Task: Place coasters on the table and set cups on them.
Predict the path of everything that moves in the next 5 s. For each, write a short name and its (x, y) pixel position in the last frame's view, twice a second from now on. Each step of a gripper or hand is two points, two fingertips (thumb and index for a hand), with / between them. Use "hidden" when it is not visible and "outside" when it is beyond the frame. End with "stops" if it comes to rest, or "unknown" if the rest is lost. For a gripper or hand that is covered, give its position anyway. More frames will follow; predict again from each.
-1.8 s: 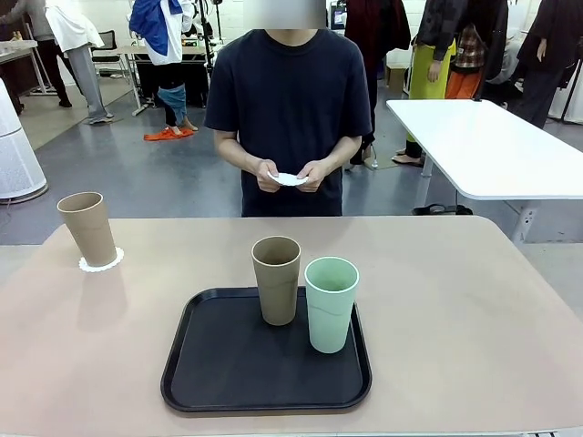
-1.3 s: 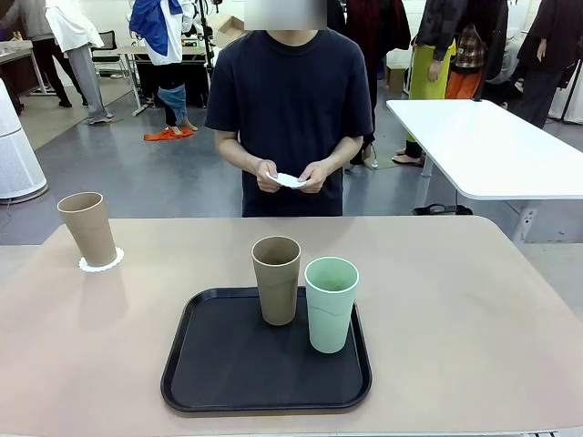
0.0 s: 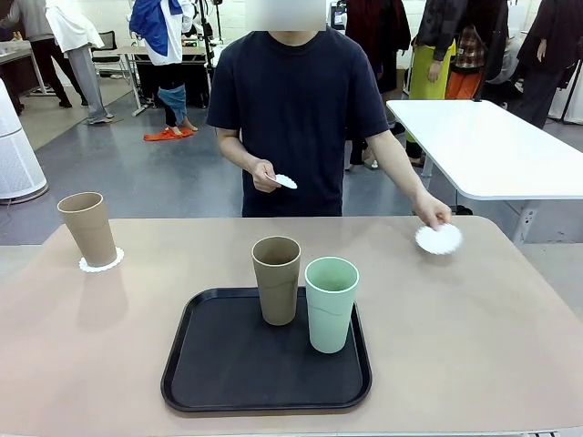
white scalloped coaster: (439, 239) (453, 251) stops
white scalloped coaster: (282, 181) (277, 182) (268, 185) (259, 188) (256, 190) (265, 189) (278, 186) (282, 184) stops
hand on the left: (274, 178)/(281, 186) (270, 179)/(274, 187) (261, 184)/(263, 190) (253, 188)/(253, 194) (251, 190)/(251, 196) (259, 188)/(262, 195) (271, 186)/(274, 192) (275, 183)/(278, 189) stops
hand on the right: (435, 227)/(446, 225) (435, 236)/(443, 231) (367, 219)/(371, 219) (300, 202)/(299, 206) (263, 191)/(260, 198) (272, 190)/(269, 196) (285, 185)/(281, 192) (289, 183)/(286, 189) stops
robot's right gripper: outside outside outside outside outside outside/(559, 165) (563, 214)/(546, 240) (555, 217)/(543, 249) (533, 219)/(526, 248) (438, 212)/(442, 238) (432, 208)/(440, 234)

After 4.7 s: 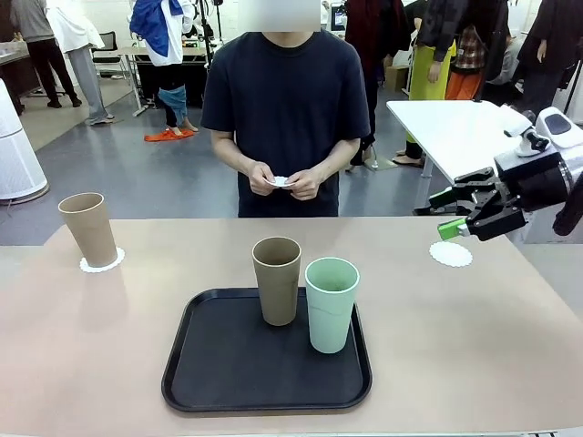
white scalloped coaster: (280, 182) (281, 182) (281, 182) (280, 183) (280, 183) (280, 182) (280, 181) (279, 179) (278, 176) (277, 171) (275, 168)
hand on the left: (273, 180)/(276, 187) (274, 180)/(277, 187) (274, 180)/(277, 187) (274, 182)/(276, 188) (274, 183)/(278, 189) (273, 180)/(278, 186) (273, 178)/(278, 185) (271, 175)/(277, 183) (270, 172)/(276, 179) (269, 168)/(274, 175) (267, 166)/(272, 173)
hand on the right: (286, 181)/(282, 188) (287, 181)/(283, 188) (287, 182)/(284, 188) (288, 183)/(283, 189) (289, 181)/(283, 189) (290, 183)/(284, 190) (290, 183)/(285, 189) (290, 180)/(287, 186) (304, 189)/(303, 197) (326, 207)/(328, 217) (339, 218)/(343, 229)
robot's right gripper: (431, 206)/(439, 233) (434, 206)/(442, 233) (406, 230)/(420, 267) (373, 281)/(386, 314) (366, 289)/(380, 321) (365, 291)/(379, 322) (353, 292)/(365, 320) (347, 290)/(361, 320) (337, 291)/(353, 324) (333, 291)/(350, 324) (322, 294)/(340, 326)

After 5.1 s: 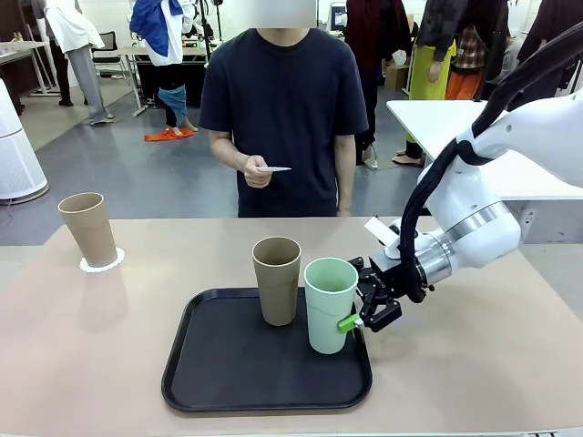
mint green cup: (329, 304) (326, 305) (322, 303) (355, 261) (409, 193) (435, 164) (483, 152) (505, 143) (500, 143) (491, 157) (469, 188)
robot's right gripper: (319, 295)/(337, 328) (309, 304)/(326, 332) (308, 319)/(311, 324) (330, 275)/(343, 300) (404, 181)/(416, 200) (409, 175)/(420, 192) (473, 158)/(475, 163) (495, 148)/(495, 152) (483, 151)/(485, 160) (484, 151)/(486, 160) (453, 189)/(458, 206)

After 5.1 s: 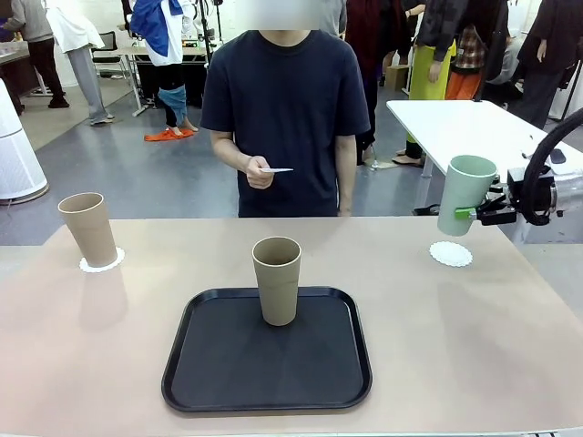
mint green cup: (465, 194) (463, 206) (462, 212) (460, 218) (459, 221) stops
robot's right gripper: (450, 195)/(455, 212) (449, 206)/(453, 224) (446, 218)/(450, 232) (448, 219)/(452, 233) (447, 222)/(451, 235) (447, 225)/(451, 238) (448, 226)/(454, 242) (448, 228)/(455, 244) (452, 233)/(459, 250) (461, 238)/(469, 256) (489, 246)/(493, 261)

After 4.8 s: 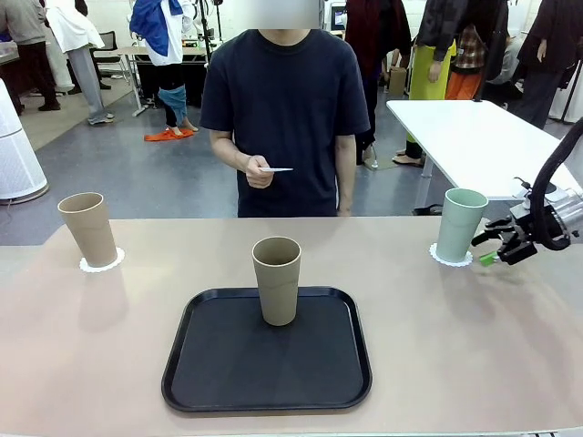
robot's right gripper: (474, 245)/(483, 263) (516, 218)/(507, 227) (581, 177)/(550, 181) (574, 159)/(538, 160) (575, 158)/(539, 159) (575, 157)/(539, 158) (575, 157)/(539, 158) (581, 192)/(575, 168) outside outside outside

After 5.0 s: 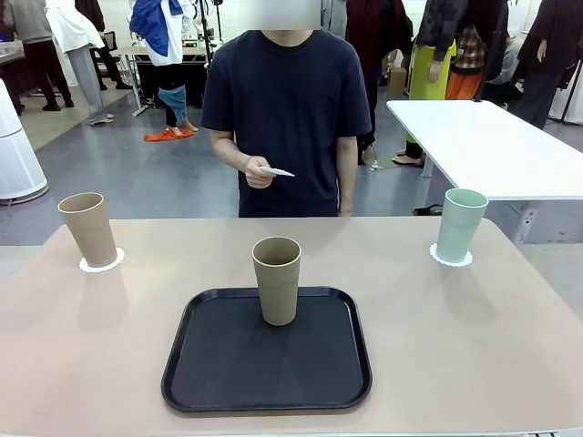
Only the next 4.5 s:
white scalloped coaster: (277, 171) (266, 222) hidden hidden hidden hidden hidden hidden hidden hidden
hand on the left: (270, 168)/(275, 175) (258, 218)/(252, 225) (270, 239)/(261, 248) (269, 210)/(262, 212) (226, 219)/(222, 228) (216, 222)/(213, 232) (223, 223)/(220, 233) (233, 223)/(230, 233) (236, 220)/(233, 230) (237, 219)/(234, 229)
hand on the right: (340, 219)/(344, 230) (339, 218)/(343, 229) (337, 216)/(342, 227) (335, 217)/(340, 228) (327, 220)/(331, 231) (324, 222)/(329, 232) (329, 221)/(333, 232) (336, 219)/(340, 230) stops
robot's right gripper: outside outside outside outside outside outside (488, 136)/(465, 128) (424, 242)/(419, 265) (420, 265)/(416, 291) (404, 259)/(399, 282)

